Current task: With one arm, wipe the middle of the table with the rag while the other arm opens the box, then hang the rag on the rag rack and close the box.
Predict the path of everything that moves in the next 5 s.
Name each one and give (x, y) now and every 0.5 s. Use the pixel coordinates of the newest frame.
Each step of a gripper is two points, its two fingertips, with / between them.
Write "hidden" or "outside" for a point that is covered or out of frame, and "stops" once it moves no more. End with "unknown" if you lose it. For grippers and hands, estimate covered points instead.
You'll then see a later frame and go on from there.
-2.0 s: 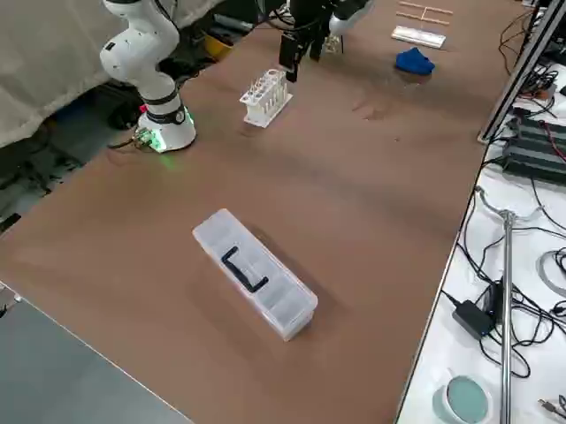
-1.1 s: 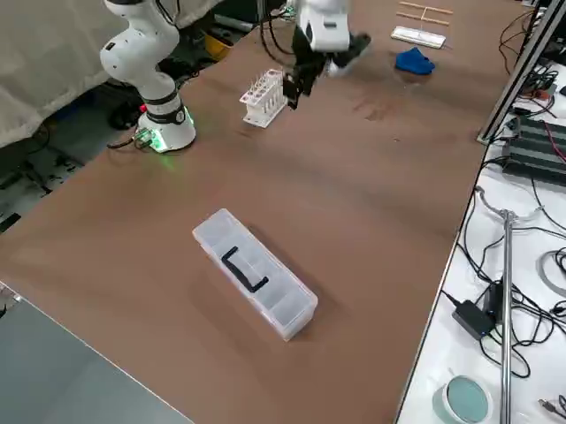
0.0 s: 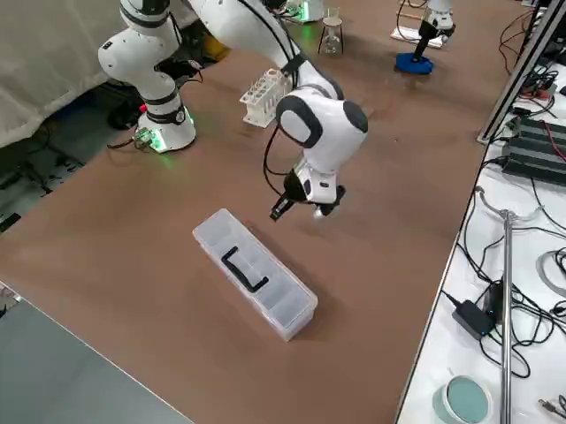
blue rag: (414, 64) (409, 72) (404, 81) (391, 88) (371, 95) (375, 101) (380, 107) (385, 107) (391, 103) (397, 100) (384, 105)
clear plastic box with black handle: (256, 274) (256, 274) (256, 274) (256, 274) (256, 274) (256, 274) (256, 274) (252, 276) (246, 279) (240, 282) (238, 284)
robot's left gripper: (416, 62)/(420, 54) (421, 66)/(423, 63) (412, 78)/(413, 77) (394, 89)/(394, 88) (376, 88)/(377, 88) (367, 101)/(367, 101) (380, 108)/(380, 107) (398, 99)/(398, 98) (412, 89)/(412, 88) (409, 92)/(409, 92) (384, 107)/(384, 106)
robot's right gripper: (274, 217)/(274, 217) (274, 242)/(274, 241) (265, 243)/(265, 243) (256, 233)/(257, 232) (256, 232)/(256, 232) (263, 243)/(263, 242) (262, 246)/(262, 245) (257, 242)/(258, 241) (242, 240)/(242, 239) (194, 264)/(194, 263) (199, 273)/(200, 272)

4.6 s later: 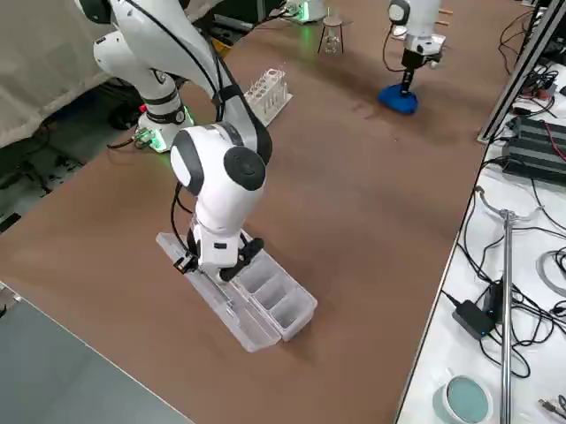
blue rag: (398, 99) (380, 106) (363, 114) (383, 95) (404, 76) (416, 49) (427, 19) (433, 8) (434, 9) (435, 12) (434, 16)
robot's left gripper: (404, 95)/(405, 95) (379, 108)/(379, 108) (360, 110)/(361, 110) (383, 98)/(383, 98) (411, 73)/(411, 72) (426, 43)/(426, 42) outside outside outside outside outside
robot's right gripper: (191, 268)/(191, 267) (206, 266)/(208, 265) (265, 201)/(280, 185) (317, 117)/(335, 94) (312, 87)/(331, 67) (304, 81)/(326, 61) (304, 83)/(324, 64) (290, 90)/(293, 87) (230, 125)/(230, 125) (167, 205)/(167, 205) (149, 277)/(149, 277)

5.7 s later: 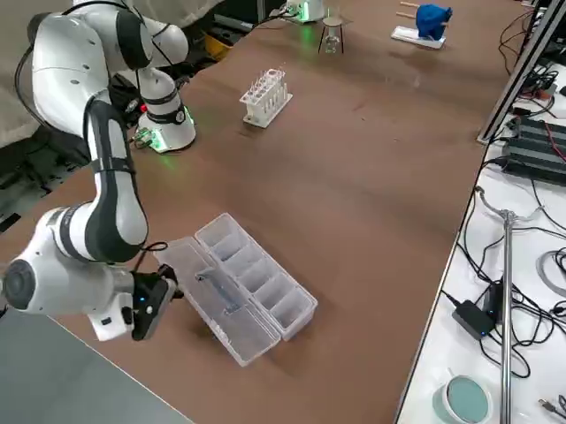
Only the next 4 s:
clear plastic box with black handle: (236, 285) (252, 273) stops
robot's right gripper: (181, 295)/(181, 294) (212, 265)/(212, 265) (254, 249)/(254, 249) (252, 255)/(253, 254) (254, 255)/(255, 253) (261, 197)/(269, 174) (308, 112)/(324, 86) (321, 87)/(337, 64) (317, 77)/(333, 56)

